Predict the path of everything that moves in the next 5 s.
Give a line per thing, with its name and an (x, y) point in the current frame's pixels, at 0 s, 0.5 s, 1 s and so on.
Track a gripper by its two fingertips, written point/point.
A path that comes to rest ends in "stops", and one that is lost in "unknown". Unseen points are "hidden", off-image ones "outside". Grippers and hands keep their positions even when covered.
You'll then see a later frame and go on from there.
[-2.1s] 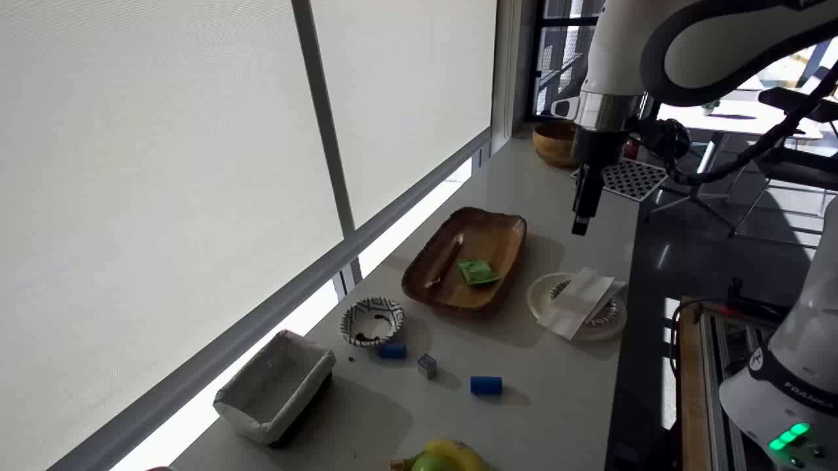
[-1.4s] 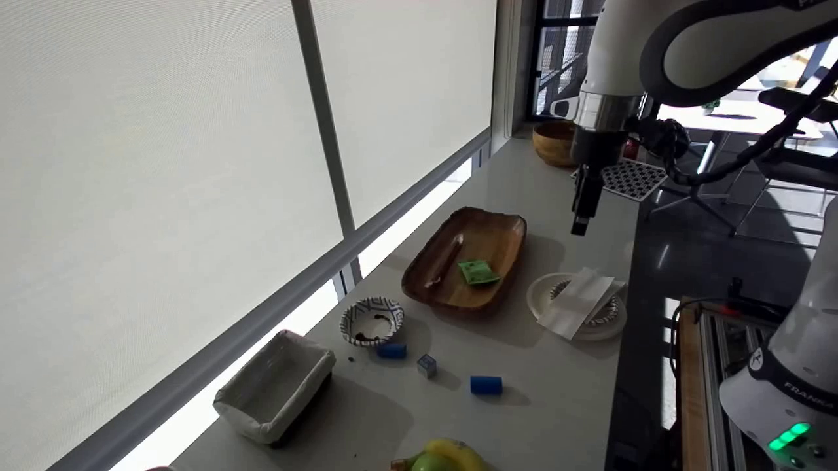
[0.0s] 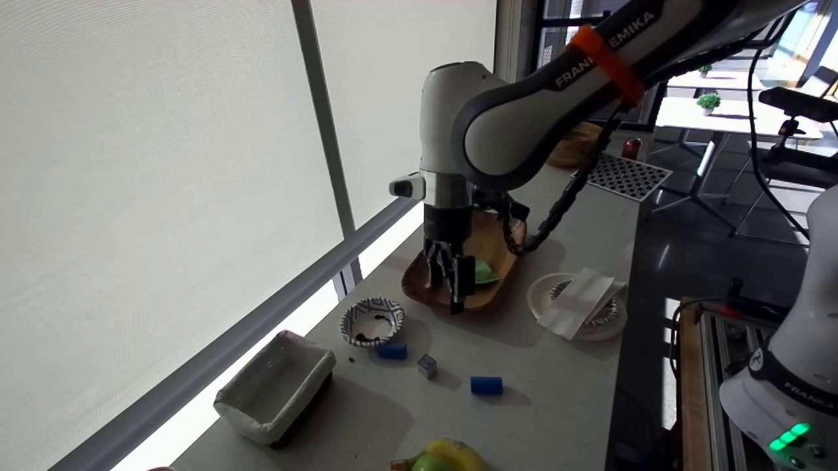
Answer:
gripper: (436, 283)/(456, 310) (437, 345)/(476, 373) (432, 391)/(460, 438) (444, 407)/(448, 467) (449, 392)/(437, 447) (433, 401)/(420, 456) (431, 422)/outside (438, 439)/outside (439, 434)/outside (432, 439)/outside (429, 447)/outside

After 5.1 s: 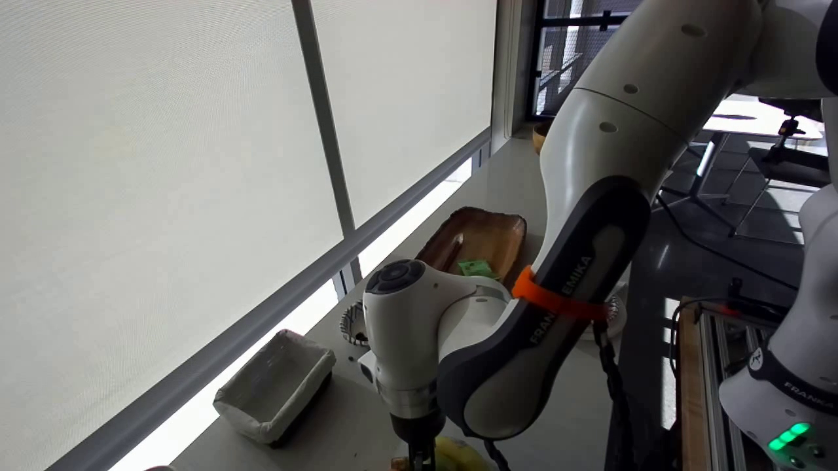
gripper: (429, 446)/outside (426, 451)/outside (428, 451)/(428, 456) (439, 440)/outside (431, 440)/outside (440, 453)/outside (441, 458)/outside (436, 444)/outside (432, 409)/(431, 454) (425, 399)/(432, 451) (432, 453)/outside

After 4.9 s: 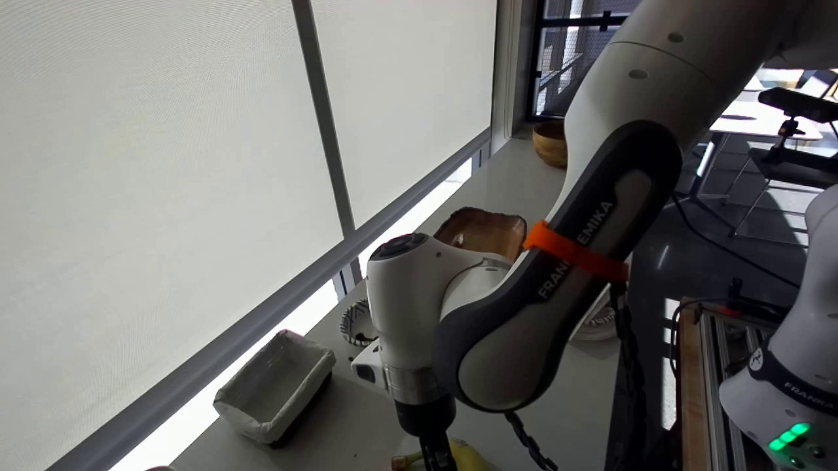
green apple: hidden hidden hidden hidden (426, 443) (413, 390) (383, 379) (368, 401) (355, 412) (341, 424) (341, 426)
gripper: (430, 451)/outside (427, 452)/outside (432, 463)/outside (430, 465)/outside (438, 433)/outside (416, 365)/(416, 404) (383, 362)/(380, 396) (375, 385)/(370, 419) (369, 389)/(363, 424) (341, 366)/(337, 405) (320, 389)/(337, 428)

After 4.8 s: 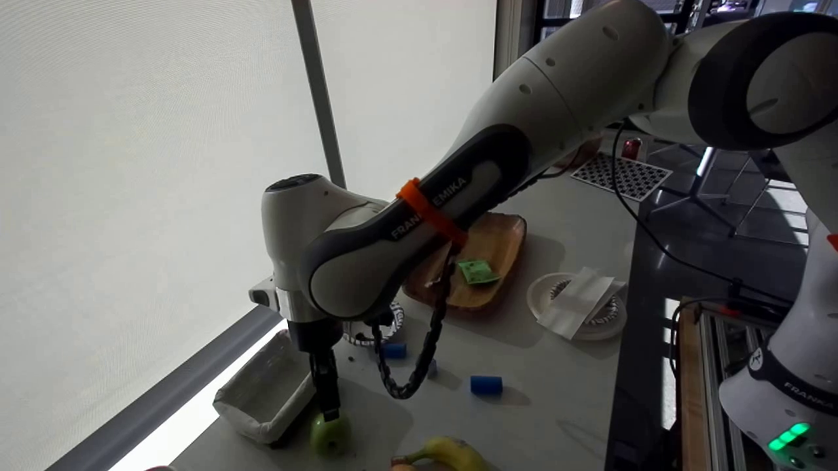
green apple: (331, 433) (355, 415) hidden hidden hidden hidden hidden hidden (344, 423) stops
gripper: (325, 374)/(333, 414) (319, 395)/(341, 433) (318, 433)/(350, 466) outside (330, 465)/outside (329, 468)/outside outside outside outside (314, 448)/(323, 462) (321, 417)/(323, 432)

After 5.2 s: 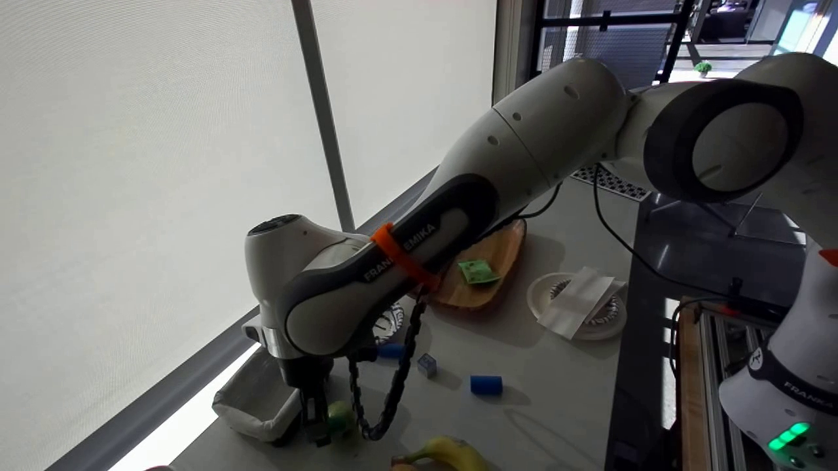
green apple: (339, 420) (342, 420) (343, 423) (342, 423) (346, 424) (352, 426) (342, 433) (343, 435) (338, 452) (337, 468) hidden
green cylinder block: (326, 428) (313, 425) (326, 404) (342, 400) (350, 396) (354, 392) (360, 395) (362, 403) (356, 425) (348, 438) (350, 434)
gripper: (325, 424)/(326, 439) (308, 419)/(305, 436) (325, 395)/(319, 411) (344, 391)/(336, 408) (349, 372)/(342, 387) (351, 374)/(344, 388) (360, 387)/(352, 400) (362, 394)/(354, 407) (369, 394)/(349, 421) (371, 390)/(346, 423) (363, 394)/(337, 428)

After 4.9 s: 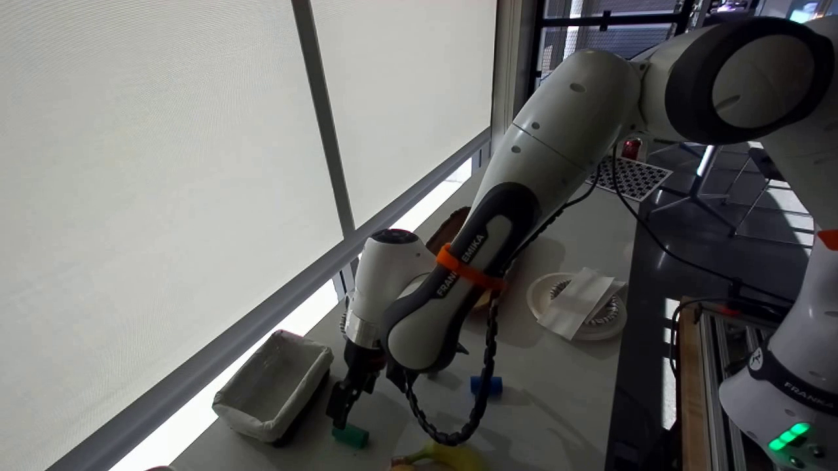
orange-brown round fruit: (403, 468) (403, 468) (403, 468) (403, 468) (403, 468) (403, 468) hidden hidden hidden (411, 466) (437, 445)
gripper: (367, 391)/(341, 424) (365, 404)/(341, 445) (383, 421)/outside (392, 423)/outside (394, 431)/outside (385, 439)/outside (388, 455)/outside (394, 455)/outside (387, 463)/outside (394, 455)/outside (433, 418)/(425, 451)

